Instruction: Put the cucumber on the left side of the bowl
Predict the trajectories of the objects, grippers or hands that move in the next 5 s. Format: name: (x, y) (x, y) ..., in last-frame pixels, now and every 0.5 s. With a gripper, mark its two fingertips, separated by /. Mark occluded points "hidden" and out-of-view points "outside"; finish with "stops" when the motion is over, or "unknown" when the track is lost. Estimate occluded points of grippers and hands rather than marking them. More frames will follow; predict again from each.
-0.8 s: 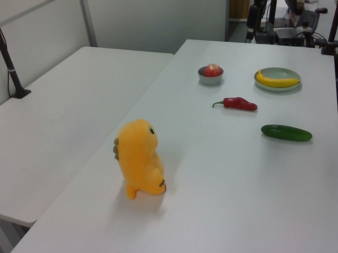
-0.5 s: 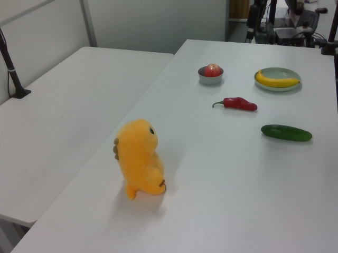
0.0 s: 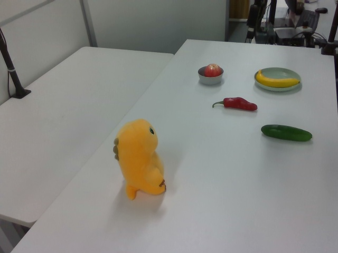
green cucumber: (286, 133) (286, 133) (286, 133) (286, 133) (286, 133) (286, 133) (288, 129) (286, 128) (267, 103) (243, 79) (220, 74)
gripper: (256, 30)/(249, 38) (260, 35)/(256, 44) (268, 55)/(268, 64) (278, 85)/(282, 96) (277, 111)/(281, 122) (276, 120)/(278, 132) (277, 125)/(278, 131) (276, 123)/(276, 130) (257, 97)/(256, 103) (237, 72)/(235, 77) (213, 65)/(211, 70)

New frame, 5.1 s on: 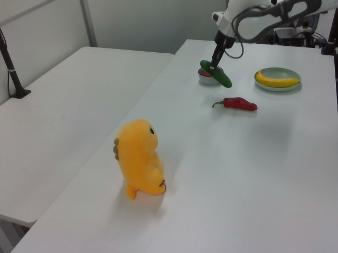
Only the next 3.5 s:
green cucumber: (216, 74) (210, 79) (209, 86) stops
gripper: (212, 66)/(210, 71) (205, 72)/(203, 78) (203, 74)/(201, 81) (203, 65)/(198, 77) (209, 38)/(204, 50) (244, 17)/(238, 25) (271, 15)/(261, 22) (263, 29)/(254, 36)

